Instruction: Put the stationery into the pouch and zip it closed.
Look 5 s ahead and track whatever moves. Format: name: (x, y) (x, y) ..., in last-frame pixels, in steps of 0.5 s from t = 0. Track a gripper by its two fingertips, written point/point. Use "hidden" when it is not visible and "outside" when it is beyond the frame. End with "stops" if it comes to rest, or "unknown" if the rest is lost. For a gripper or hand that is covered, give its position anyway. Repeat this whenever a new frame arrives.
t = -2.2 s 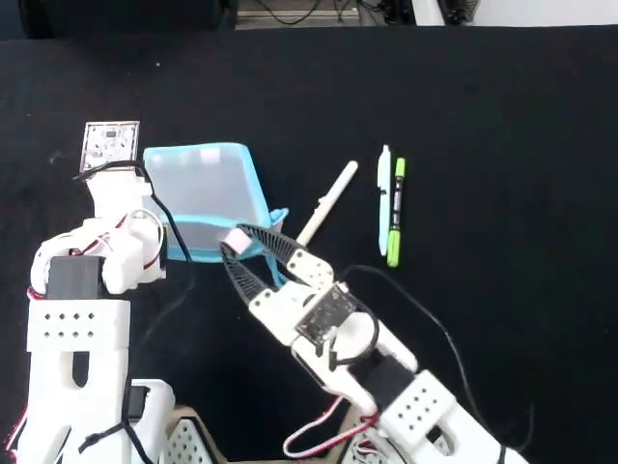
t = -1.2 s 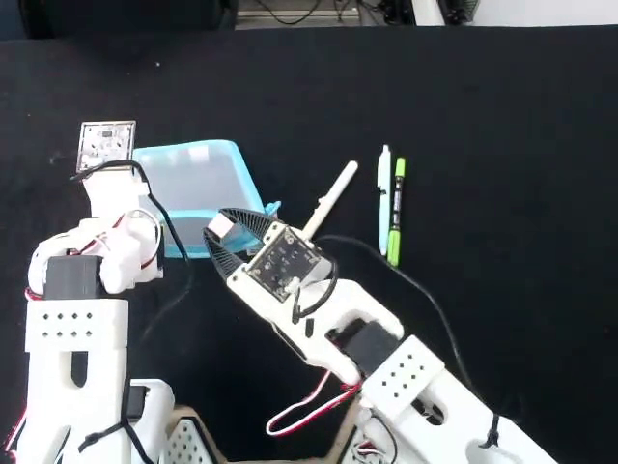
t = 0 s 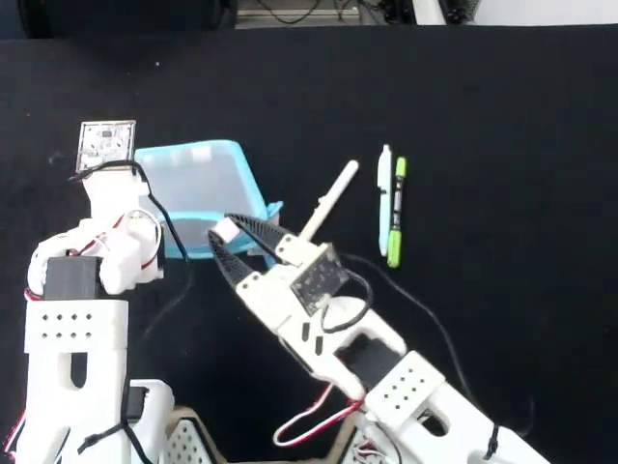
pink eraser: (225, 230) (222, 241) (206, 208) (199, 176) (200, 168) stops
white pen: (325, 206) (325, 206) (325, 206) hidden (325, 206) (325, 206) (325, 206) (325, 206) (325, 207) (338, 213) (371, 207)
right gripper: (210, 231)/(226, 215) (218, 253)/(233, 233) (203, 257)/(225, 232) (246, 225)/(278, 205) (331, 197)/(368, 187) (372, 198)/(407, 193) (364, 194)/(397, 191) (346, 181)/(376, 180) (339, 175)/(362, 176) (342, 169)/(355, 171) (365, 160)/(378, 161)

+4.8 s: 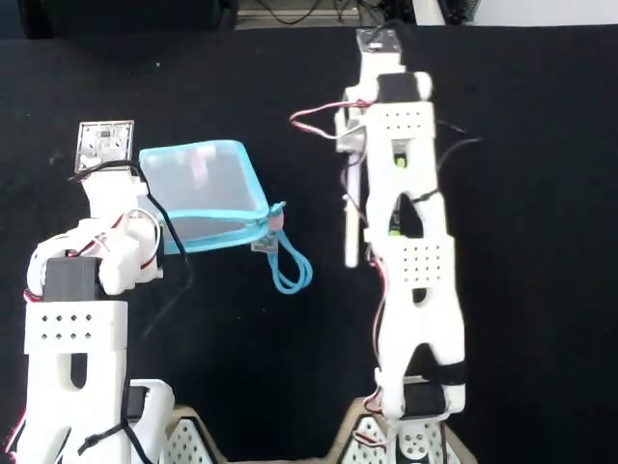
white pen: (353, 210) (398, 202) hidden hidden hidden hidden hidden (519, 296) hidden hidden (276, 237)
right gripper: (349, 162)/(362, 162) (389, 158)/(403, 159) (431, 188)/(444, 189) (464, 217)/(476, 217) (481, 242)/(494, 241) (483, 248)/(495, 246) (480, 248)/(492, 246) (500, 247)/(513, 245) (469, 234)/(483, 234) (390, 227)/(404, 219) (310, 219)/(325, 205)

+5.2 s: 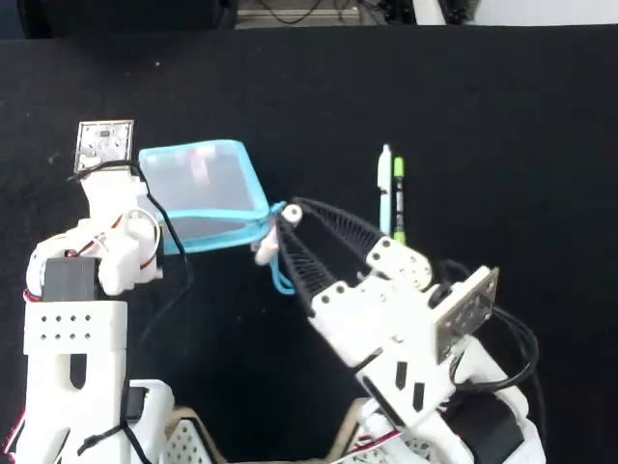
white pen: (276, 237) (237, 220) (221, 215) (216, 223) (205, 230) (189, 234) (191, 210) (196, 191) stops
right gripper: (278, 217)/(294, 199) (237, 201)/(252, 186) (225, 204)/(239, 190) (230, 232)/(243, 219) (223, 252)/(237, 239) (204, 260)/(219, 245) (201, 261)/(219, 240) (242, 242)/(266, 221) (346, 193)/(377, 184) (372, 174)/(400, 171) (374, 172)/(399, 171)

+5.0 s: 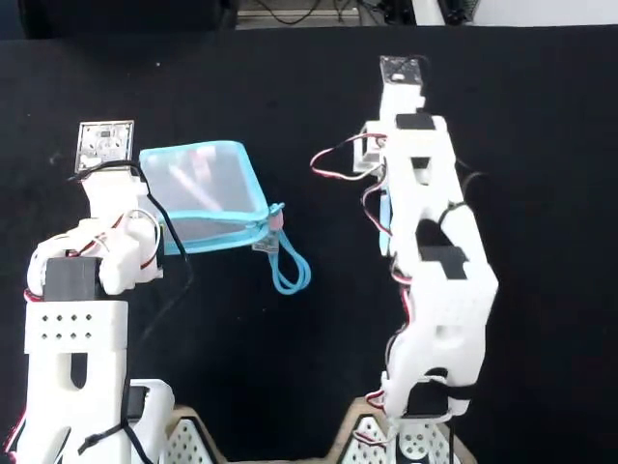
light blue pen: (384, 200) (386, 200) (383, 207) (383, 239) (383, 272) (384, 272) (384, 272) (376, 265) (336, 254) (272, 239) (237, 220)
right gripper: (374, 172)/(399, 171) (378, 171)/(396, 171) (375, 169)/(387, 169) (370, 199)/(382, 197) (366, 228)/(378, 225) (364, 228)/(375, 224) (361, 231)/(373, 226) (353, 227)/(365, 222) (318, 219)/(331, 211) (259, 212)/(273, 197) (232, 205)/(247, 191)

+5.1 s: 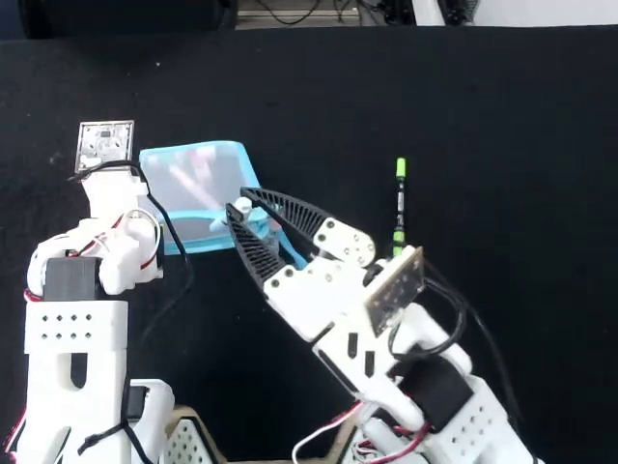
light blue pen: (230, 216) (217, 224) (203, 223) (189, 191) stops
right gripper: (227, 204)/(241, 189) (221, 226)/(233, 212) (215, 246)/(230, 230) (224, 238)/(248, 210) (332, 212)/(360, 200) (393, 201)/(423, 199) (398, 203)/(427, 203) (405, 203)/(434, 206) (408, 185)/(436, 189) (399, 178)/(427, 181) (392, 183)/(418, 186)

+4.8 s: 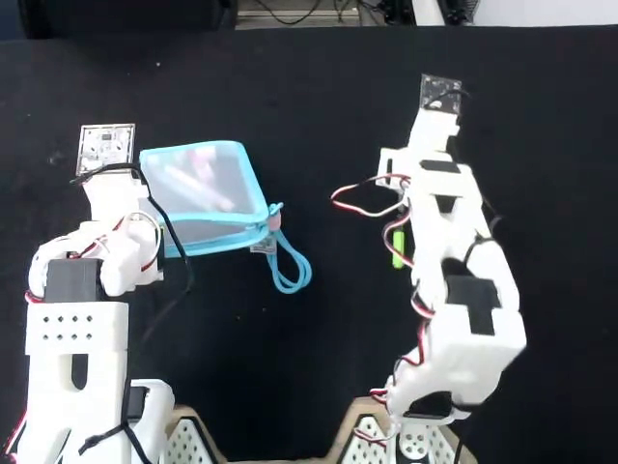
green and black highlighter: (400, 213) (400, 213) (400, 213) (400, 213) (400, 213) (401, 214) (402, 216) (375, 245) (375, 266) (373, 271) (370, 273)
right gripper: (393, 185)/(419, 188) (391, 182)/(415, 185) (392, 182)/(416, 185) (392, 182)/(416, 185) (396, 181)/(416, 184) (398, 180)/(414, 182) (398, 178)/(410, 179) (365, 204)/(377, 203) (365, 224)/(377, 222) (362, 229)/(374, 227) (359, 230)/(371, 228)

